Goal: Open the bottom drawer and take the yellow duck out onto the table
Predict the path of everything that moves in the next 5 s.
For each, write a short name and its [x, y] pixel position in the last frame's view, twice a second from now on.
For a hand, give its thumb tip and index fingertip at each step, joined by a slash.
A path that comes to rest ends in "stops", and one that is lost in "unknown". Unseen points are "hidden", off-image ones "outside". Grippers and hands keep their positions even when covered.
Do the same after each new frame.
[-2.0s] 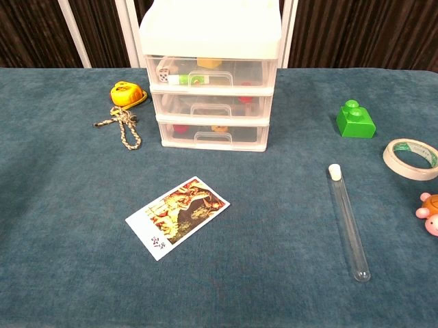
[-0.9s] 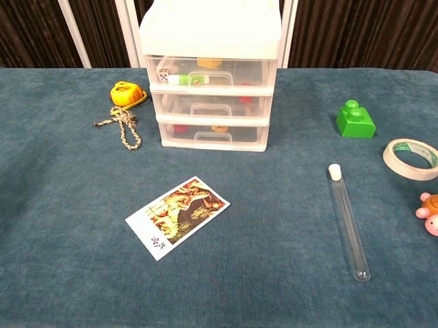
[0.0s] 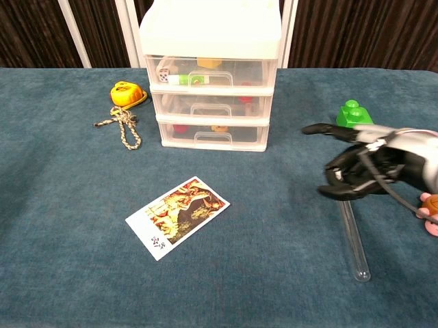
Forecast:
yellow toy duck: [219, 126] [219, 126] [219, 126] [219, 126] [219, 126] [219, 126] [219, 126] [218, 126] [215, 129] [211, 135] [209, 140]
clear plastic bottom drawer: [214, 133] [214, 133] [214, 133] [214, 133] [214, 133] [214, 133] [214, 133] [213, 133] [209, 134] [204, 138] [201, 143]
white plastic drawer cabinet: [213, 71] [213, 71] [213, 71] [213, 71] [213, 71] [213, 71] [213, 71] [212, 71] [209, 71] [203, 73] [201, 73]
illustrated picture card: [177, 217] [177, 217] [177, 217] [177, 217] [177, 217] [177, 217] [177, 217] [177, 217] [177, 217] [172, 221] [169, 223]
five-fingered robot hand: [319, 189]/[302, 131] [228, 185]/[228, 140] [201, 180]/[208, 144] [189, 171]/[201, 141] [187, 172]/[200, 145] [190, 166]/[202, 142] [188, 165]/[200, 141] [185, 164]/[196, 141] [184, 167]/[191, 144] [181, 176]/[184, 153] [182, 182]/[178, 160]

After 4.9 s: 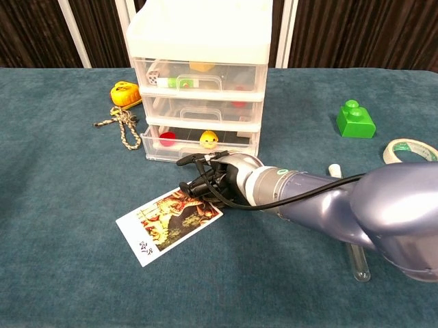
yellow toy duck: [209, 140] [209, 140] [209, 140] [209, 140] [209, 140] [207, 152] [203, 164] [202, 168] stops
clear plastic bottom drawer: [201, 143] [201, 143] [201, 143] [201, 143] [201, 143] [198, 152] [196, 163] [196, 167] stops
five-fingered robot hand: [181, 185]/[178, 163] [188, 170]/[180, 144] [202, 163]/[193, 135] [207, 167]/[199, 138] [205, 169]/[203, 141] [203, 177]/[192, 156] [204, 192]/[190, 162] [202, 201]/[190, 155] [213, 156]/[193, 110] [215, 151]/[180, 104] [215, 175]/[171, 137]

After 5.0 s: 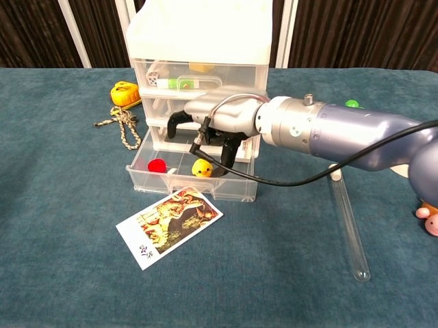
yellow toy duck: [202, 168] [202, 168] [202, 168] [202, 168] [202, 168] [201, 168] [199, 166] [197, 158] [228, 134] [277, 152] [284, 173]
five-fingered robot hand: [215, 175]/[170, 137] [218, 178]/[176, 145] [217, 180]/[186, 157] [214, 179]/[190, 162] [212, 179]/[190, 163] [211, 178]/[191, 164] [209, 176]/[190, 161] [206, 170]/[188, 152] [237, 147]/[220, 129] [286, 164]/[269, 147] [297, 188]/[269, 166]

